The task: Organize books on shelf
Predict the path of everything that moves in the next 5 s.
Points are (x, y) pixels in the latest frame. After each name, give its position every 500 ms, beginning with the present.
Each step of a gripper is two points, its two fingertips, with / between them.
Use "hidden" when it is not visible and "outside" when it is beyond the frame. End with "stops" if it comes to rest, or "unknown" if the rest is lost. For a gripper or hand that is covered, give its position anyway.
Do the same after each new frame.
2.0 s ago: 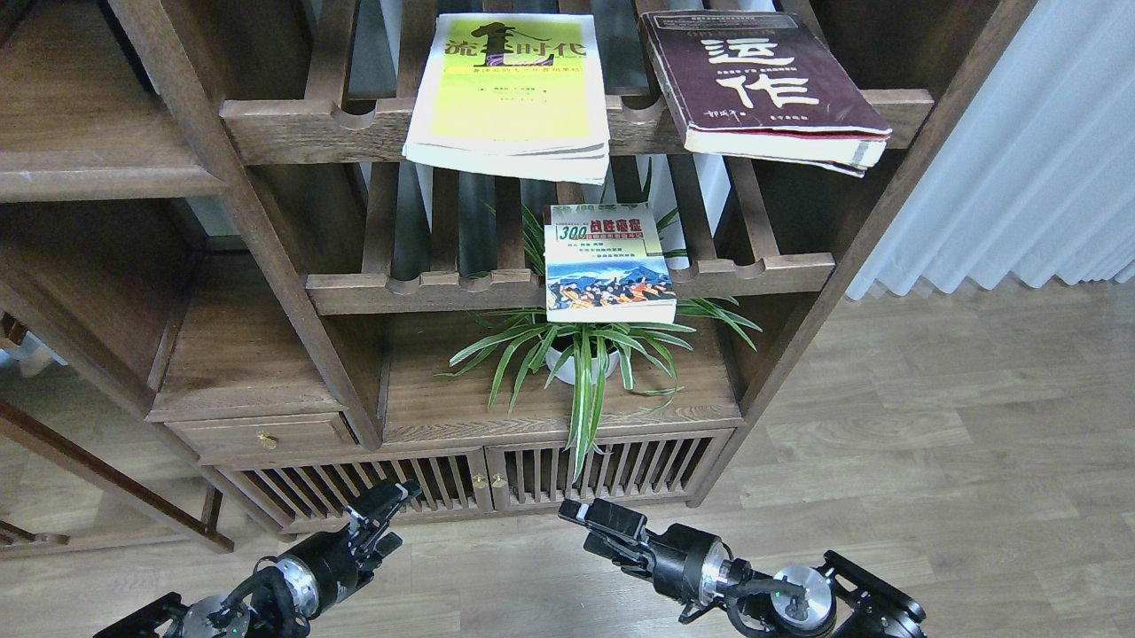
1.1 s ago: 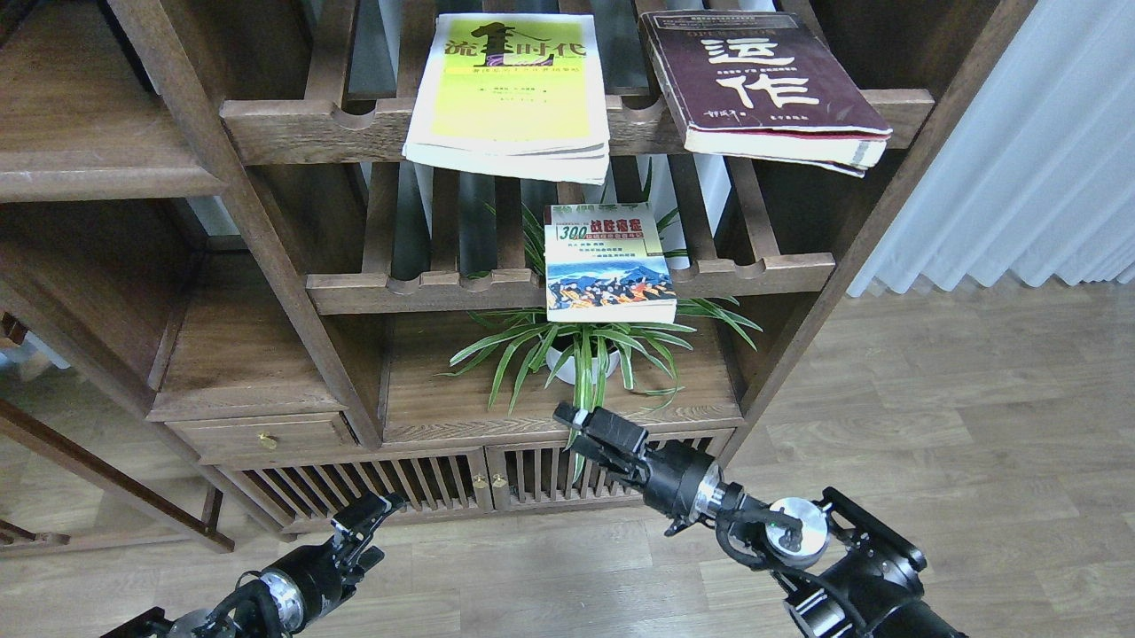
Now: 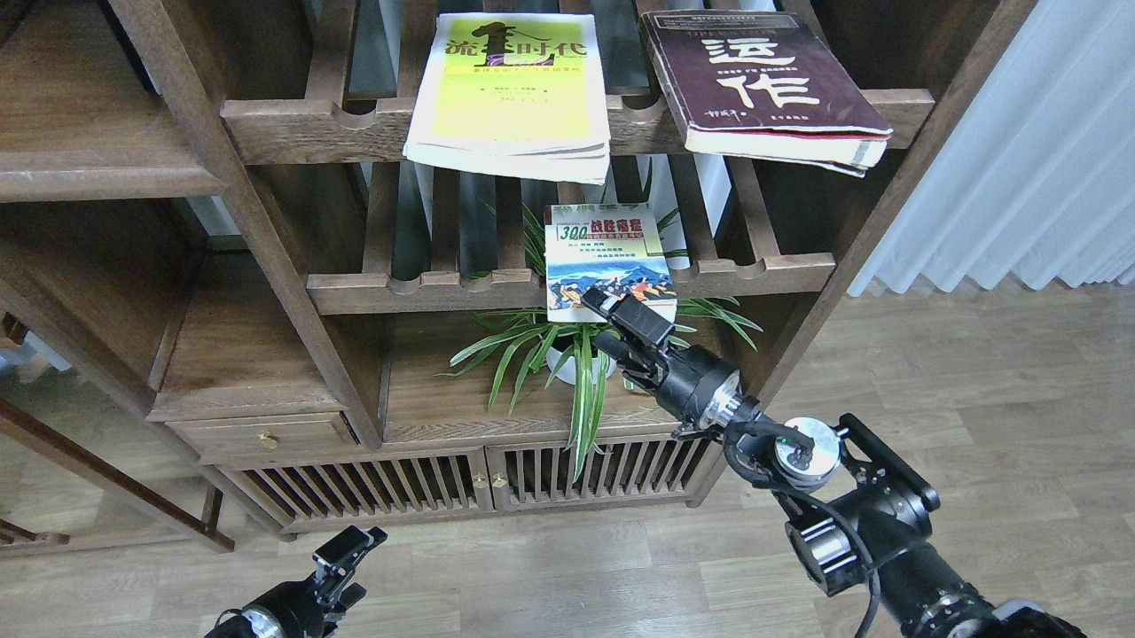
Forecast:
small book with mountain photo cover: (608, 262) (608, 262) (602, 260) (594, 260) (616, 349) (586, 436) (561, 467) (540, 462) (529, 460) (530, 463) (530, 471)
robot's left gripper: (364, 539)/(413, 580) (365, 537)/(413, 578) (365, 533)/(413, 574) (365, 534)/(413, 575) (374, 550)/(420, 594) (442, 538)/(489, 587) (447, 484)/(498, 531) (500, 449)/(554, 495) (490, 431)/(544, 476) (499, 416)/(554, 462) (500, 467)/(556, 512)
robot's right gripper: (619, 285)/(570, 337) (633, 270)/(589, 310) (609, 257)/(594, 270) (602, 268)/(601, 269) (639, 385)/(638, 386) (582, 463)/(581, 465) (564, 489)/(562, 490) (547, 487)/(546, 489) (527, 480)/(526, 482) (522, 498)/(521, 499) (514, 488)/(513, 488)

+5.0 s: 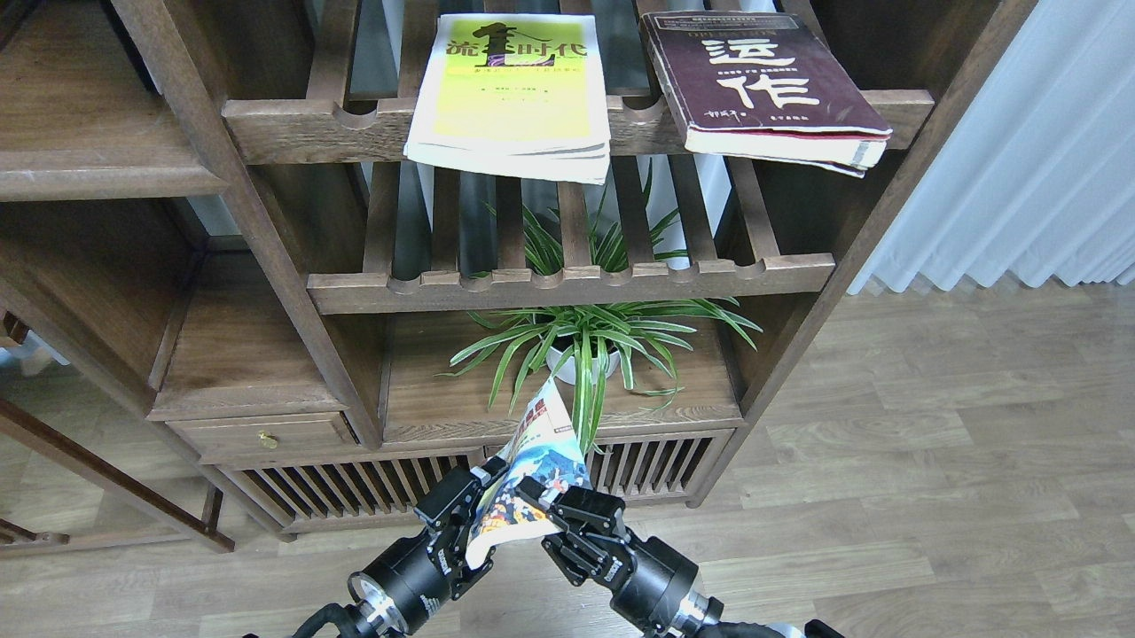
small book with mountain photo cover: (530, 471) (522, 476) (527, 483) (525, 473) (433, 495) (319, 521) (148, 460) (34, 277) hidden hidden (13, 56)
robot's left gripper: (501, 464)/(557, 509) (470, 411)/(529, 448) (521, 443)/(531, 450) (518, 423)/(518, 423) (512, 439)/(512, 439) (311, 477)/(311, 477) (123, 388)/(123, 388) outside outside outside outside
robot's right gripper: (515, 486)/(514, 487) (517, 514)/(517, 515) (512, 533)/(511, 534) (535, 528)/(501, 570) (562, 527)/(522, 594) (572, 519)/(532, 583) (576, 521)/(537, 585) stops

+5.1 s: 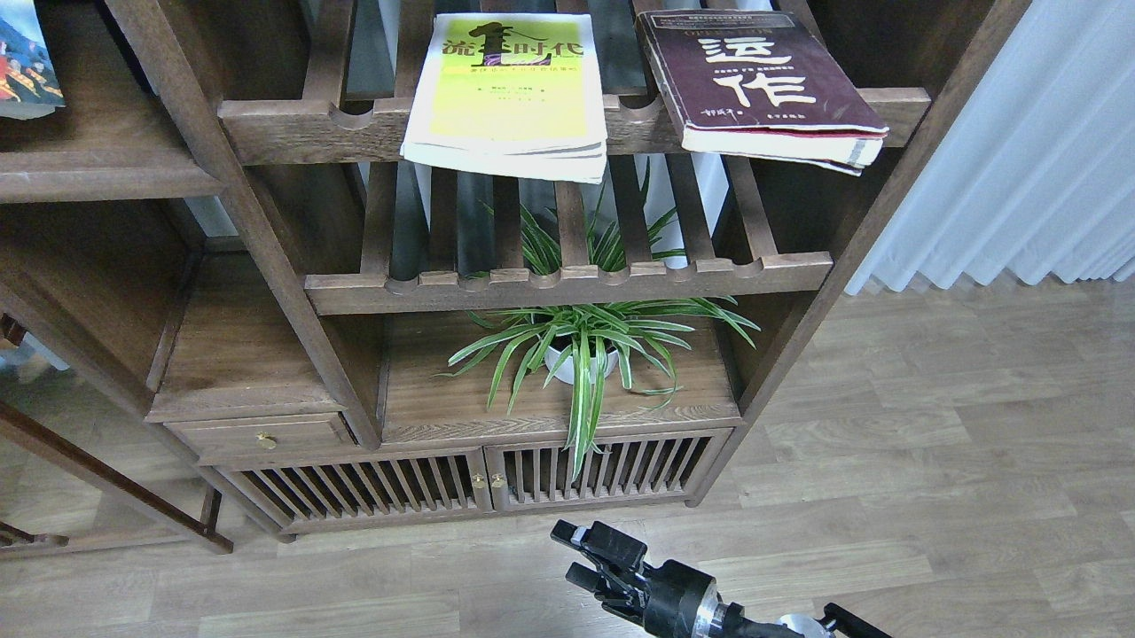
small book with mountain photo cover: (14, 48) (28, 34) (38, 43) (50, 76) stops
robot's left gripper: outside outside outside outside outside outside outside outside/(26, 434) (244, 439)/(285, 502) (307, 488)/(350, 547) (313, 496)/(352, 560)
robot's right gripper: (581, 518)/(543, 581) (582, 524)/(543, 587) (582, 532)/(544, 596) (582, 535)/(544, 600) (583, 534)/(544, 599) (582, 536)/(544, 600) (583, 538)/(545, 602) (581, 488)/(539, 550) (574, 397)/(526, 459) (647, 263)/(587, 322) (750, 187)/(680, 245)

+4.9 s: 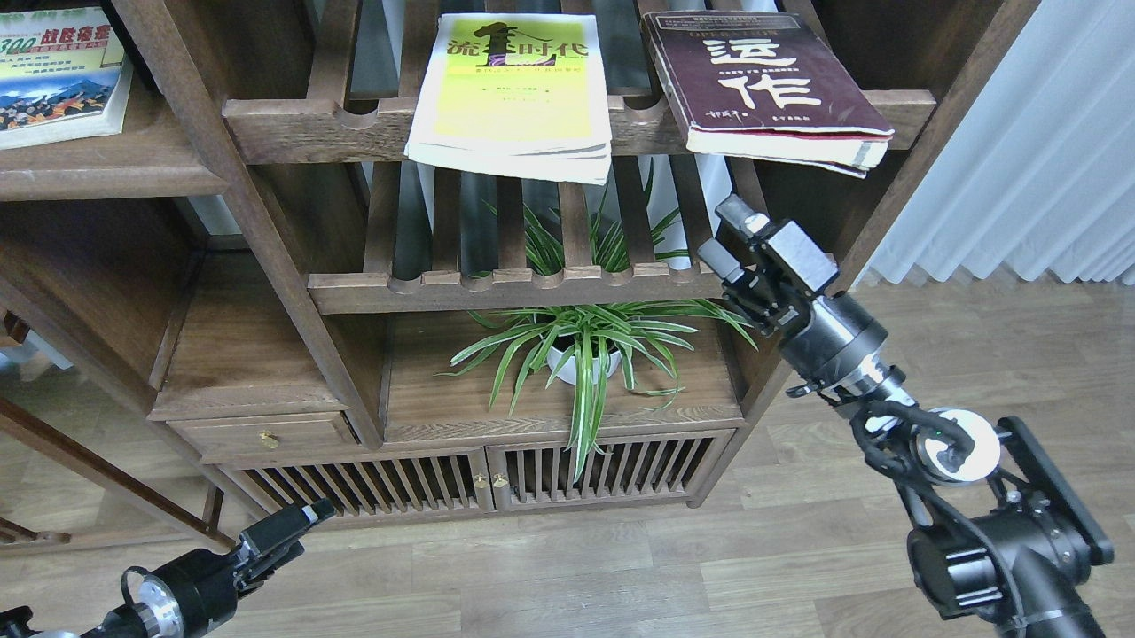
thick maroon book: (764, 85) (764, 85) (764, 85) (790, 50) (827, 20) (866, 165) (759, 391) (577, 454) (552, 473) (550, 469) (572, 453)
robot's left gripper: (312, 496)/(352, 560) (313, 499)/(352, 563) (312, 511)/(349, 576) (315, 513)/(352, 578) (316, 517)/(353, 583) (315, 564)/(351, 630) (390, 568)/(428, 636) (433, 502)/(481, 568) (486, 457)/(541, 519) (519, 422)/(578, 473) (503, 394)/(563, 436)
robot's right gripper: (747, 190)/(677, 248) (762, 122)/(686, 181) (784, 82)/(707, 135) (797, 47)/(767, 65) (864, 4)/(863, 5) (929, 227)/(929, 227) (783, 418)/(783, 418) (618, 475)/(618, 475) (590, 493)/(590, 493) (573, 476)/(572, 476) (561, 498)/(560, 499)

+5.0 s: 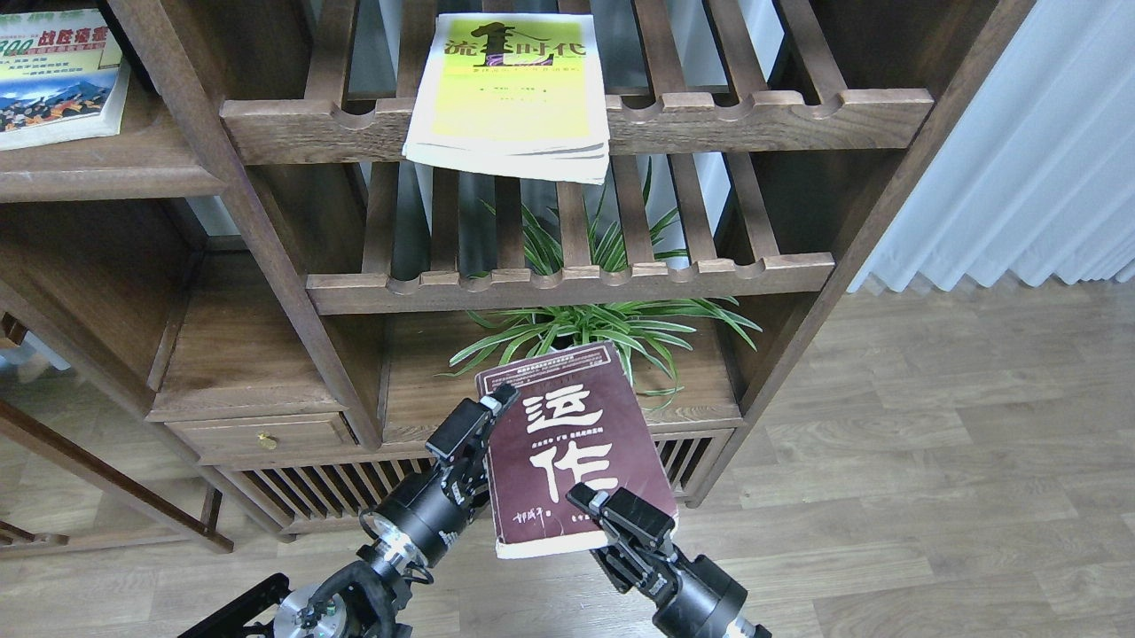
thick maroon book: (573, 450) (558, 467) (539, 475) (484, 505) (322, 477) (139, 407) (27, 259) (2, 15) (8, 79) (19, 78) (33, 50)
robot's left gripper: (503, 391)/(563, 433) (522, 404)/(524, 406) (518, 396)/(518, 396) (467, 435)/(467, 435) (306, 463)/(307, 464) (129, 373)/(129, 373) outside outside outside outside outside
robot's right gripper: (561, 497)/(560, 498) (561, 501)/(560, 502) (587, 499)/(542, 549) (591, 510)/(544, 576) (605, 501)/(558, 565) stops

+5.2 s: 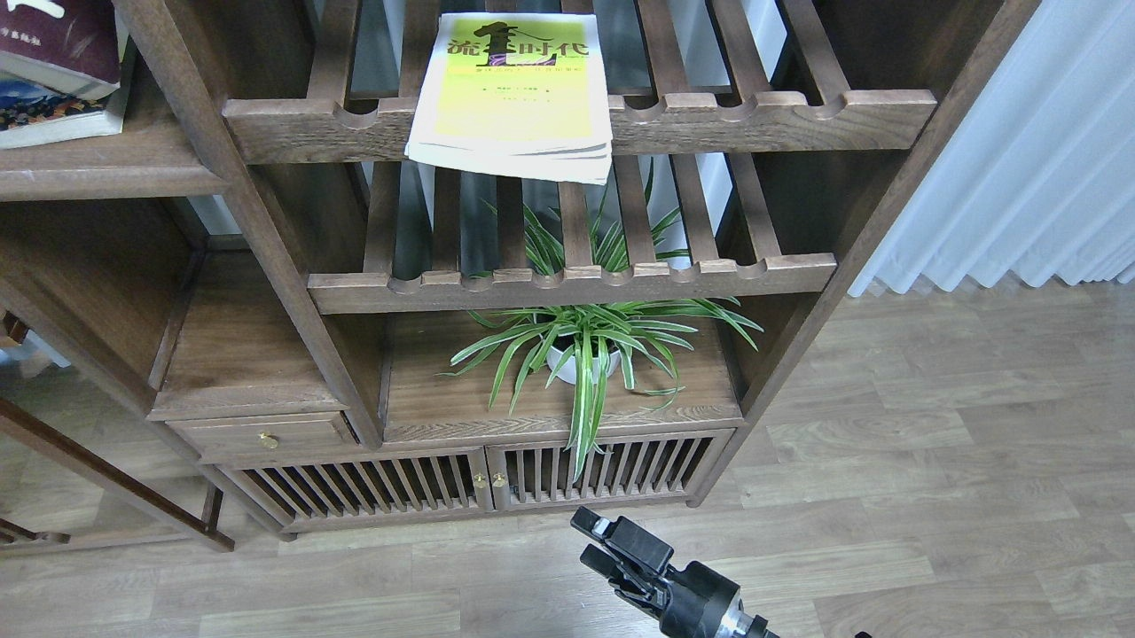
thick maroon book: (39, 37) (53, 56) (57, 66) stops
robot's left gripper: outside outside outside outside outside outside (72, 329)/(96, 420) (278, 406)/(320, 472) (328, 443)/(371, 505) (329, 471)/(372, 532) (329, 479)/(371, 541)
robot's right gripper: (602, 501)/(557, 565) (602, 502)/(557, 566) (602, 502)/(557, 566) (603, 503)/(558, 568) (596, 512)/(553, 577) (596, 499)/(551, 565) (591, 411)/(539, 480) (579, 284)/(523, 359) (567, 155)/(504, 235) (560, 114)/(502, 188) (569, 82)/(513, 155)

